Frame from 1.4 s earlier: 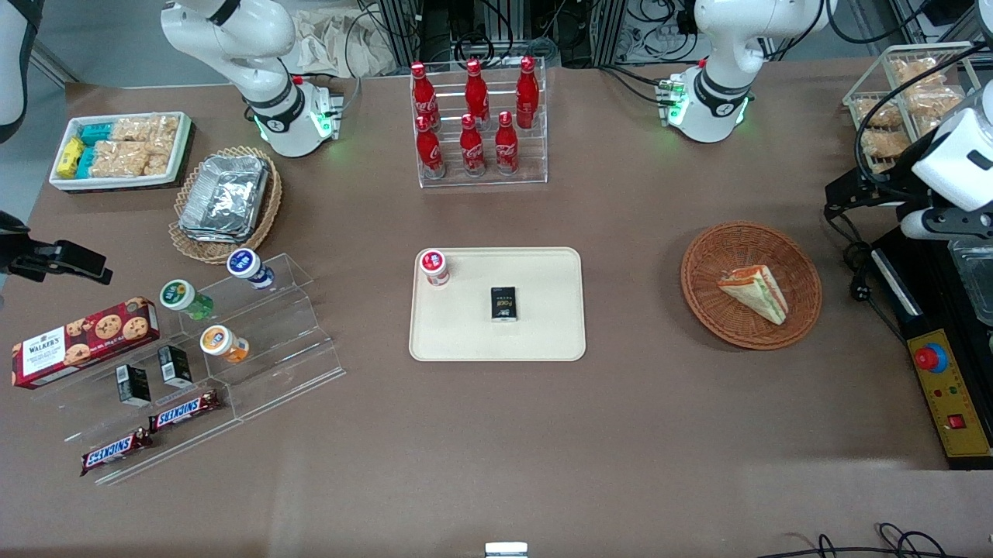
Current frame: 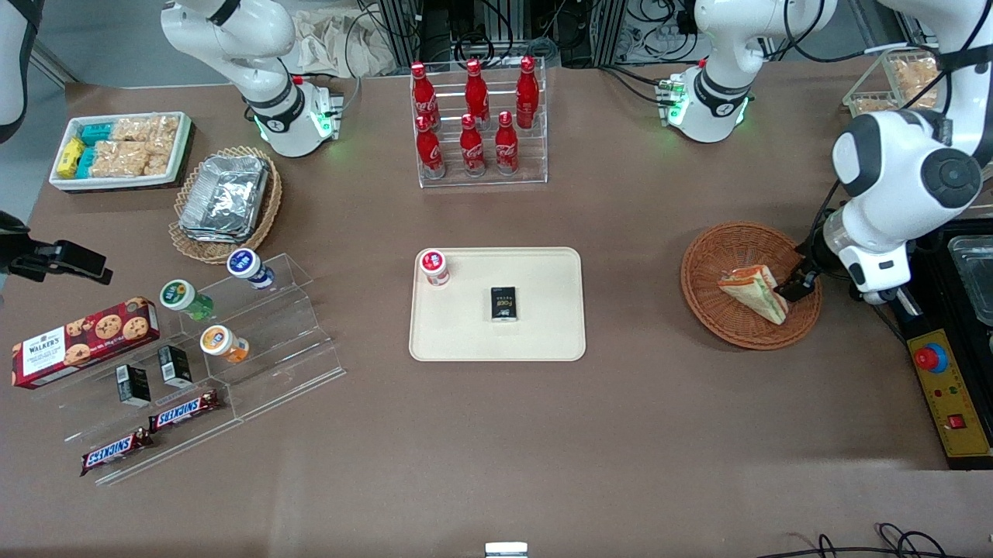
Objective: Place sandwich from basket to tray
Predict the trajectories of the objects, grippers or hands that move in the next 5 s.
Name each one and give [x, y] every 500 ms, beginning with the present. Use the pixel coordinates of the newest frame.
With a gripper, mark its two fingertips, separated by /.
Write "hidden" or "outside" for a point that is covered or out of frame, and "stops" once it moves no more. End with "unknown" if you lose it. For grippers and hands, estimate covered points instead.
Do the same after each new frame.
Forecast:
triangular sandwich: [756, 291] [756, 291] [756, 291] [758, 293] [772, 288] [723, 285] [645, 290] [606, 299] [567, 308] [554, 312] [554, 312]
right gripper: [780, 293]/[791, 299] [765, 305]/[777, 313] [751, 307]/[766, 293] [751, 299]/[764, 288] [767, 292]/[778, 282] [716, 286]/[729, 282] [634, 289]/[651, 290] [597, 300]/[613, 301] [559, 311]/[574, 311] [553, 310]/[578, 310] [648, 289]/[681, 291]

